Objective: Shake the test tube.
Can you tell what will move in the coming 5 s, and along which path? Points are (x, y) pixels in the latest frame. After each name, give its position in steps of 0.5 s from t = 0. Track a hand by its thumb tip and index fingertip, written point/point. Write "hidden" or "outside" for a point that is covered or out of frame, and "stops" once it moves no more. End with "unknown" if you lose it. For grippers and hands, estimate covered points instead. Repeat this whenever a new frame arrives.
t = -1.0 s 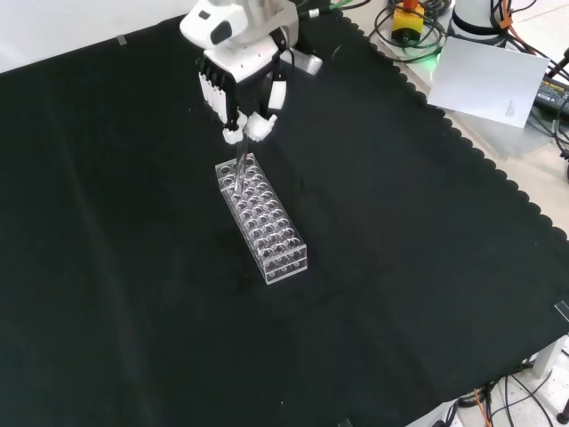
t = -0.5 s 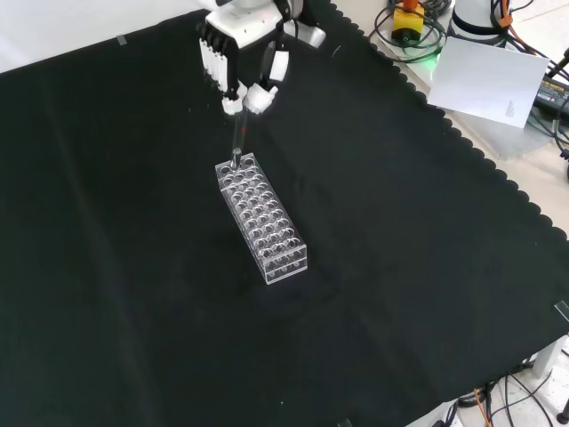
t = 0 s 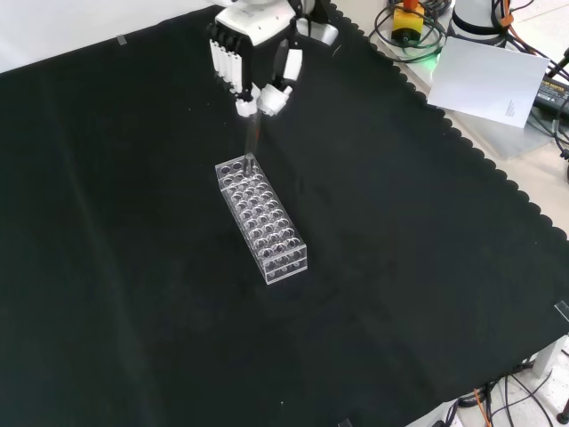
clear glass test tube: (252, 139) (258, 146) (237, 114) (217, 80) (210, 70) (231, 112) (245, 141) (228, 117) (219, 104) (229, 121) (246, 142)
white five-fingered robot hand: (262, 106)/(250, 109) (269, 111)/(258, 115) (247, 89)/(234, 92) (225, 58)/(213, 59) (218, 47)/(205, 47) (240, 85)/(228, 88) (255, 113)/(243, 118) (238, 90)/(225, 94) (228, 77)/(216, 80) (238, 93)/(226, 97) (254, 113)/(242, 118)

